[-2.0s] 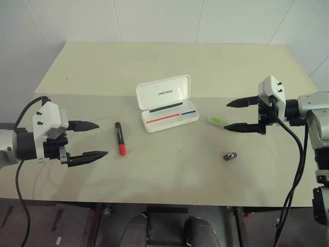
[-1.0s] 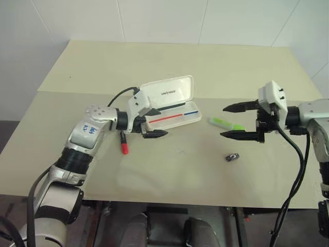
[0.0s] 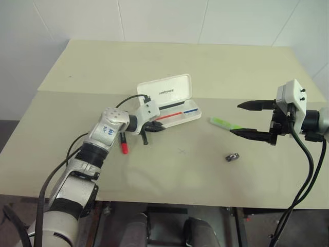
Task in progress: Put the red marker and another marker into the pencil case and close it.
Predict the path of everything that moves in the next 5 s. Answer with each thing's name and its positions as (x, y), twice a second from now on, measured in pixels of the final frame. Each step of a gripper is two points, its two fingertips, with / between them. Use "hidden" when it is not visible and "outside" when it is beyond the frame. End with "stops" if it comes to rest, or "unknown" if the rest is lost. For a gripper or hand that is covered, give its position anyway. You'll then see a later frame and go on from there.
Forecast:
white pencil case: (169, 102) (178, 124) (181, 136) stops
black marker with red cap: (123, 138) (123, 138) (123, 138) (123, 138) (123, 138) (123, 138) (125, 137) (131, 136) (124, 133) (94, 123) (142, 141)
left gripper: (163, 125)/(166, 128) (164, 148)/(165, 153) (163, 155)/(165, 167) (146, 141)/(152, 166) (75, 101)/(102, 114) (106, 118)/(133, 120) (114, 126)/(136, 127) (124, 128)/(141, 129) (127, 125)/(132, 127) (99, 113)/(104, 117) (151, 135)/(153, 142)
right gripper: (237, 107)/(230, 131) (240, 106)/(233, 130) (240, 107)/(233, 130) (242, 106)/(235, 128) (238, 100)/(232, 122) (234, 101)/(229, 122) (236, 105)/(231, 127) (240, 106)/(234, 129) (237, 102)/(231, 127) stops

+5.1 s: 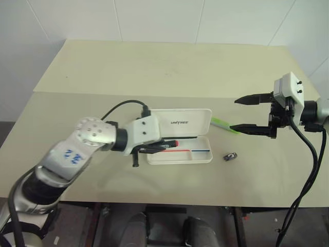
black marker with red cap: (156, 146) (169, 144) (178, 141) (176, 140) (173, 140) stops
green highlighter: (227, 126) (227, 126) (227, 126) (226, 125) (221, 123) (223, 119) (231, 120) (201, 135) (176, 147) (170, 152) (166, 156)
left gripper: (165, 142)/(166, 149) (180, 141)/(181, 146) (191, 137)/(192, 146) (189, 120)/(194, 143) (150, 98)/(161, 124) (139, 104)/(150, 130) (134, 109)/(143, 136) (130, 128)/(135, 156) (126, 138)/(131, 167) (123, 139)/(130, 168) (124, 140)/(131, 168)
right gripper: (234, 102)/(229, 127) (236, 104)/(231, 129) (237, 107)/(231, 130) (236, 110)/(228, 131) (230, 114)/(221, 130) (226, 116)/(220, 126) (233, 117)/(230, 125) (204, 130)/(204, 141) (178, 140)/(179, 153) (170, 144)/(173, 158) (170, 146)/(175, 163)

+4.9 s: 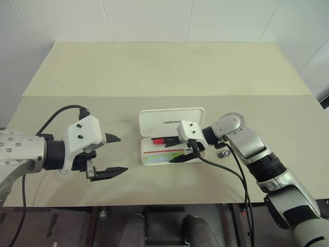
small dark patterned eraser: (225, 154) (225, 154) (225, 154) (225, 154) (220, 151) (213, 147) (199, 151) (195, 155) stops
left gripper: (121, 140)/(129, 168) (135, 138)/(139, 168) (145, 141)/(148, 171) (141, 140)/(146, 170) (142, 141)/(146, 170) (142, 142)/(147, 171) (141, 142)/(147, 170) (141, 140)/(146, 169) (132, 126)/(137, 147) (129, 111)/(130, 117) (145, 110)/(146, 112)
right gripper: (164, 147)/(169, 162) (193, 144)/(200, 169) (221, 135)/(225, 157) (224, 143)/(227, 160) (223, 145)/(225, 155) (218, 144)/(219, 149) (204, 147)/(205, 153) (200, 142)/(205, 160) (215, 129)/(220, 155) (220, 111)/(223, 143) (220, 108)/(222, 140)

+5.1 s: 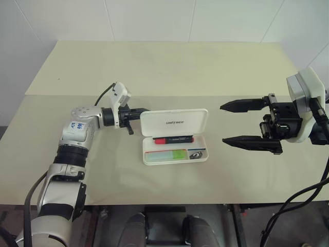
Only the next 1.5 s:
white pencil case: (175, 136) (177, 148) (176, 150) (172, 150)
left gripper: (150, 110)/(151, 113) (157, 138)/(158, 140) (158, 150)/(159, 154) (127, 142)/(131, 152)
right gripper: (220, 108)/(222, 140) (220, 108)/(221, 139) (220, 114)/(221, 143) (227, 128)/(227, 151)

